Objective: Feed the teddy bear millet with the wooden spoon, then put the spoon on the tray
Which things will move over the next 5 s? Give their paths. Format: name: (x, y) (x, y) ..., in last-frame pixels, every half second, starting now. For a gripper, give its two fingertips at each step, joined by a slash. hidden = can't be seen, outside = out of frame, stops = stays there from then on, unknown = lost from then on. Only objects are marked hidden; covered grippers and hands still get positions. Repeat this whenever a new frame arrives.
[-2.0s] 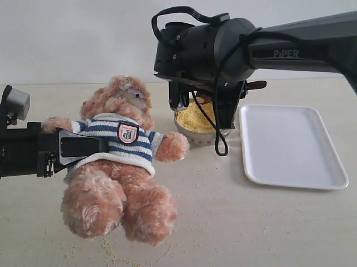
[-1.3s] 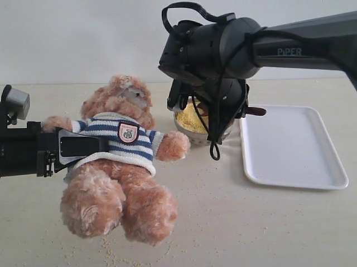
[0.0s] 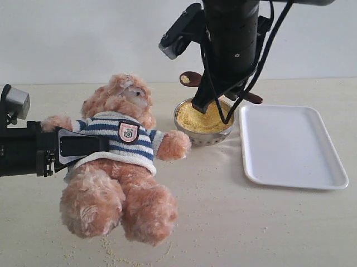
wooden spoon: (219, 88) (216, 108) (199, 106) (188, 104) (178, 103) (173, 103) (170, 100) (168, 90) hidden hidden hidden
robot's right gripper: (230, 97)/(235, 90) (229, 115)/(235, 107) (213, 118)/(219, 109) (192, 114)/(198, 105) (196, 116)/(200, 107) (190, 111)/(193, 101) (186, 102)/(187, 92) (178, 84)/(177, 73) (173, 84)/(170, 73) (181, 82)/(178, 71) (186, 89)/(185, 77)

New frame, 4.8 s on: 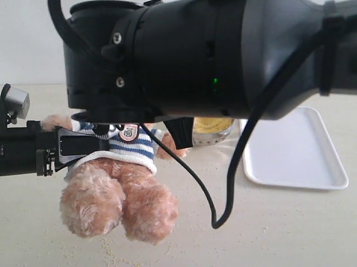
wooden spoon: hidden (172, 70) (191, 72) (175, 84) (171, 93) hidden hidden hidden (166, 78) hidden hidden
robot's right gripper: (184, 86)/(182, 74) (192, 80)/(193, 66) (211, 83)/(215, 70) (194, 93)/(197, 82) (185, 97)/(185, 87) (166, 65)/(163, 54) (179, 82)/(177, 71) (195, 96)/(191, 86) (188, 81)/(185, 71) (191, 83)/(191, 71) (242, 62)/(246, 51)

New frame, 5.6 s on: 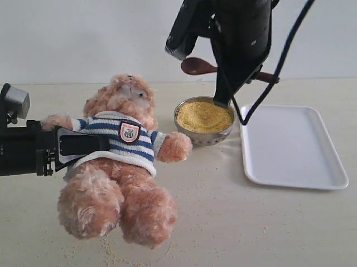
wooden spoon: (228, 72) (232, 87) (239, 93) (243, 98) (244, 108) (237, 106) hidden (222, 113) (221, 115) (229, 116) (237, 108)
robot's right gripper: (244, 78)/(247, 69) (247, 92)/(249, 83) (255, 96)/(256, 88) (263, 96)/(263, 87) (260, 115)/(260, 107) (253, 109)/(253, 101) (241, 99)/(239, 92) (238, 112)/(237, 104) (237, 119)/(237, 111) (244, 122)/(245, 114) (251, 113)/(252, 105)

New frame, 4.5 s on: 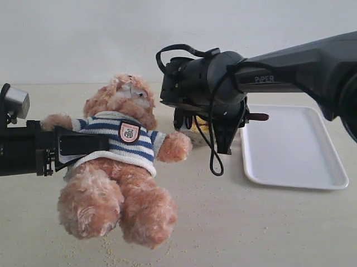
wooden spoon: (229, 116) (237, 108) (230, 97) (229, 97) (233, 95) (233, 95) (233, 92) (228, 84) (208, 85) (174, 98) (176, 95)
robot's right gripper: (244, 122)/(245, 114) (251, 113)/(252, 105) (245, 96)/(244, 88) (244, 96)/(243, 88) (248, 96)/(248, 88) (246, 99)/(246, 90) (247, 112)/(248, 104) (243, 93)/(247, 84) (221, 97)/(226, 88) (192, 109)/(196, 99) (196, 104)/(199, 94)

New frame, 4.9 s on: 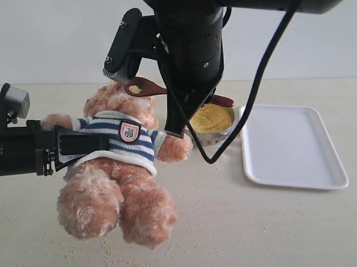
wooden spoon: (177, 93) (173, 101) (171, 95) (168, 89) (165, 84) (159, 79) (164, 75) (172, 72) (184, 76) (198, 85) (252, 100)
robot's right gripper: (196, 103)/(199, 93) (193, 110)/(194, 100) (206, 95)/(204, 85) (183, 75)/(180, 65) (189, 86)/(185, 77) (181, 75)/(176, 65) (195, 71)/(195, 59) (209, 73)/(210, 61) (190, 79)/(186, 68) (211, 92)/(212, 80) (277, 113)/(284, 104)

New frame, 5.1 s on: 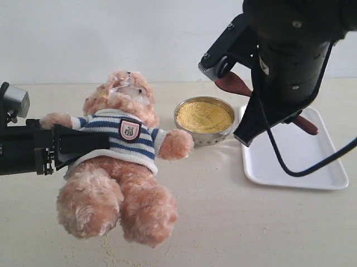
wooden spoon: (264, 103) (259, 149) (284, 123) (297, 112) (287, 125) (284, 129) (282, 135) (281, 138) (280, 141) (279, 143) (279, 144)
robot's right gripper: (277, 118)/(285, 109) (270, 165)/(278, 158) (292, 138)/(301, 133) (308, 125)/(317, 122) (293, 139)/(300, 135) (286, 142)/(293, 138) (287, 149)/(295, 146) (285, 148)/(293, 145) (285, 155)/(292, 152) (280, 158)/(299, 151) (277, 126)/(297, 119)

